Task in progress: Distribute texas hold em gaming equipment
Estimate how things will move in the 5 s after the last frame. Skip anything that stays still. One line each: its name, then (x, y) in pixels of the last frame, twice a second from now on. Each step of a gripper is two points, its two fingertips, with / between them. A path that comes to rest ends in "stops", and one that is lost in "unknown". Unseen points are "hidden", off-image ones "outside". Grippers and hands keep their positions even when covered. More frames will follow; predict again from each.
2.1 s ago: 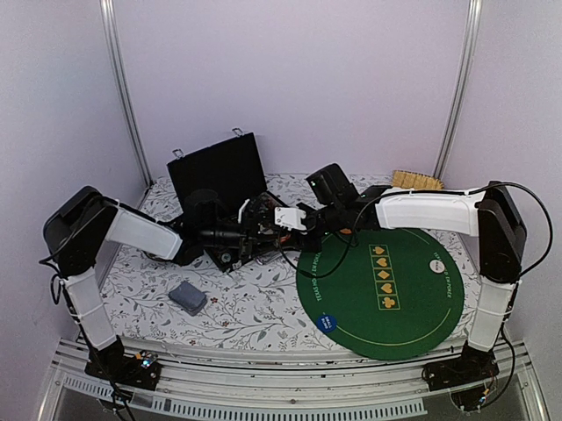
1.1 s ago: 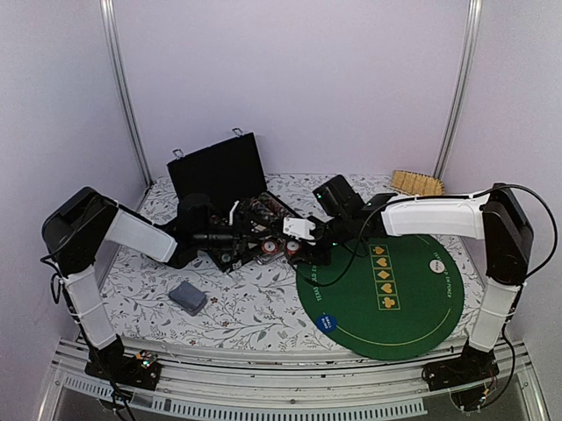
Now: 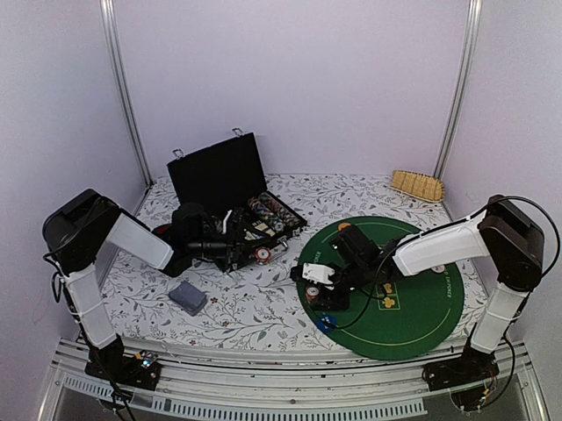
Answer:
red poker chip: (263, 254) (261, 251) (259, 249) (257, 244) (258, 241) (260, 243) (262, 242) (269, 241) (298, 251) (310, 281) (313, 290)
robot's left gripper: (264, 253)/(269, 238) (261, 250)/(266, 234) (260, 248)/(265, 233) (258, 242)/(263, 228) (258, 238)/(263, 224) (261, 240)/(265, 226) (261, 238)/(265, 224) (260, 238)/(264, 224) (243, 223)/(254, 213) (239, 230)/(252, 222) (239, 230)/(252, 222)
robot's right gripper: (310, 307)/(311, 294) (310, 308)/(311, 294) (309, 309)/(312, 288) (305, 283)/(311, 248) (277, 215)/(288, 217) (266, 241)/(272, 245) (263, 238)/(266, 241) (267, 239)/(267, 239) (305, 256)/(306, 256) (315, 282)/(316, 282) (315, 286)/(316, 286)

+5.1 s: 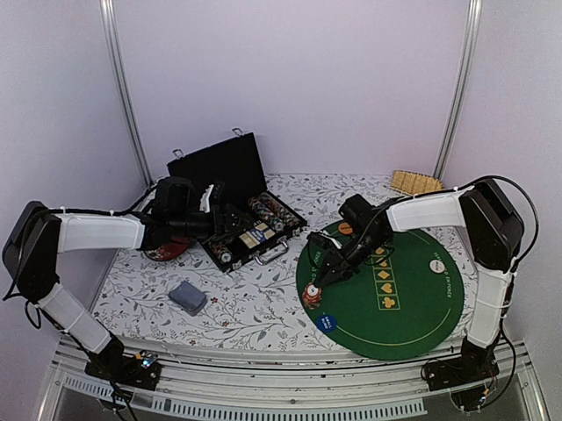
robot's left gripper: (239, 231)/(252, 222) (239, 231)/(252, 222) (237, 234)/(251, 226) (237, 235)/(251, 227) (237, 235)/(251, 227) (223, 228)/(243, 223) (208, 242)/(227, 250) (208, 247)/(226, 257) (216, 252)/(232, 263) (217, 251)/(234, 264) (219, 247)/(236, 260)
robot's right gripper: (315, 286)/(317, 286) (309, 286)/(323, 284) (295, 300)/(318, 279) (300, 309)/(315, 291) (304, 305)/(313, 295) (297, 307)/(317, 279) (301, 252)/(322, 222) (302, 255)/(321, 225) (300, 260)/(319, 231) (298, 263)/(317, 234) (298, 265)/(317, 237)

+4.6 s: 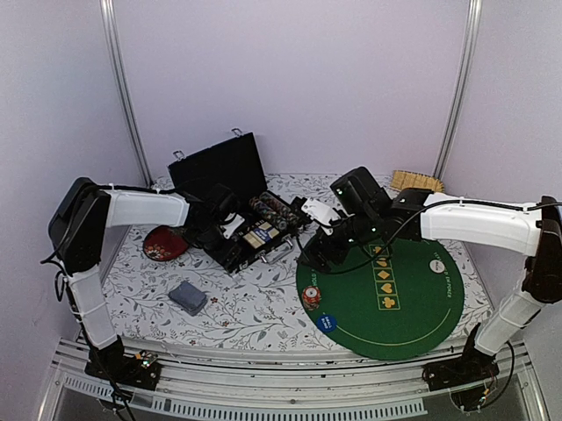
black poker chip stack: hidden hidden hidden hidden hidden hidden hidden (233, 211) (255, 218) (274, 213) (277, 211)
robot's left gripper: (217, 250)/(235, 263) (221, 246)/(238, 258) (225, 241)/(243, 253) (221, 243)/(240, 257) (221, 247)/(237, 258) (219, 246)/(236, 258) (223, 249)/(234, 256) (225, 202)/(238, 203) (256, 224)/(265, 219) (279, 221)/(283, 211) (280, 216)/(283, 206)
robot's right gripper: (298, 263)/(317, 234) (298, 266)/(317, 237) (298, 267)/(317, 239) (299, 268)/(317, 239) (298, 271)/(316, 243) (298, 271)/(316, 244) (297, 269)/(316, 241) (311, 222)/(337, 193) (304, 218)/(326, 184) (279, 239)/(284, 199) (273, 227)/(274, 206)

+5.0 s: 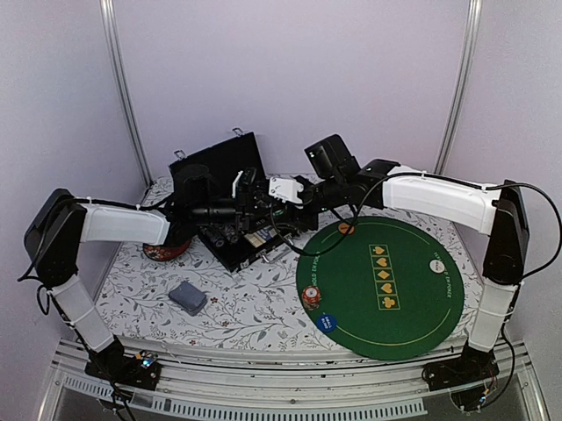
black poker chip stack: (278, 211) (277, 213) (277, 214) (278, 216) (281, 217) (297, 221) (318, 220) (328, 229) stops
robot's left gripper: (280, 216)/(283, 206) (281, 218)/(284, 207) (283, 220)/(285, 210) (283, 223)/(286, 211) (282, 223)/(286, 206) (269, 222)/(276, 203) (243, 214)/(255, 198) (231, 224)/(246, 209) (225, 220)/(241, 206) (224, 220)/(239, 206) (218, 215)/(234, 201)
robot's right gripper: (273, 226)/(274, 206) (271, 226)/(272, 209) (273, 228)/(274, 213) (274, 231)/(275, 215) (274, 233)/(275, 218) (284, 239)/(286, 225) (314, 234)/(319, 224) (325, 239)/(333, 231) stops

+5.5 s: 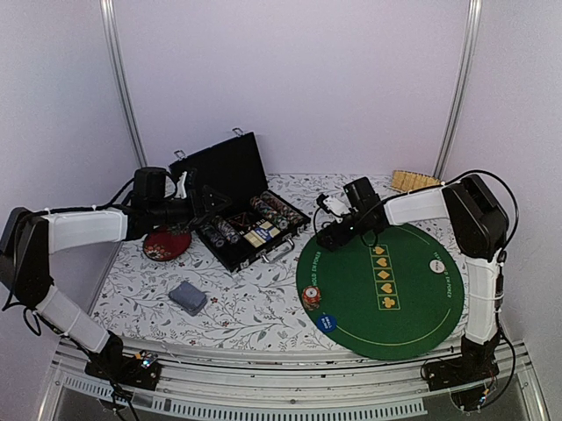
blue-backed card deck: (187, 297) (187, 297) (187, 297) (187, 297) (187, 297) (187, 297) (187, 297) (188, 298) (197, 297) (226, 294) (250, 295)
robot's left gripper: (214, 215)/(230, 201) (209, 218)/(227, 206) (195, 210)/(218, 202) (193, 208)/(221, 205) (198, 231)/(228, 231) (167, 278)/(201, 269) (176, 305)/(204, 283) (176, 312)/(201, 288) (180, 309)/(201, 291) (199, 303)/(223, 299) (240, 307)/(265, 322)
robot's right gripper: (319, 242)/(339, 226) (321, 194)/(342, 176) (350, 188)/(372, 172) (365, 209)/(388, 193) (365, 205)/(386, 189) (358, 206)/(379, 190) (356, 208)/(376, 194) (355, 209)/(375, 194) (354, 210)/(374, 195) (353, 213)/(372, 198) (351, 218)/(368, 204)

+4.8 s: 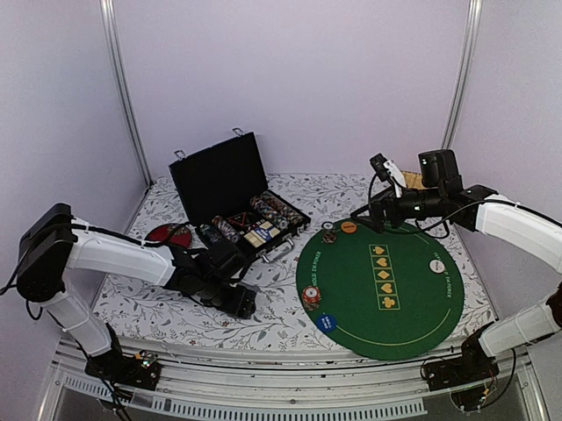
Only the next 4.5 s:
blue-backed card deck: (242, 293) (260, 297) (257, 297) (257, 295) (260, 291) (262, 286) (267, 274) (268, 271) (270, 273) (272, 274)
robot's left gripper: (231, 305)/(255, 312) (241, 305)/(269, 322) (241, 308)/(258, 317) (234, 310)/(248, 323) (244, 291)/(257, 307) (243, 288)/(255, 304) (248, 279)/(260, 295) (253, 272)/(265, 288) (250, 264)/(270, 294) (252, 260)/(272, 292)
robot's right gripper: (352, 216)/(369, 202) (348, 220)/(364, 207) (346, 220)/(362, 207) (327, 224)/(341, 219) (280, 254)/(287, 248) (273, 261)/(275, 257) (291, 254)/(293, 253) (266, 265)/(269, 266) (265, 271)/(265, 272) (266, 271)/(266, 272)

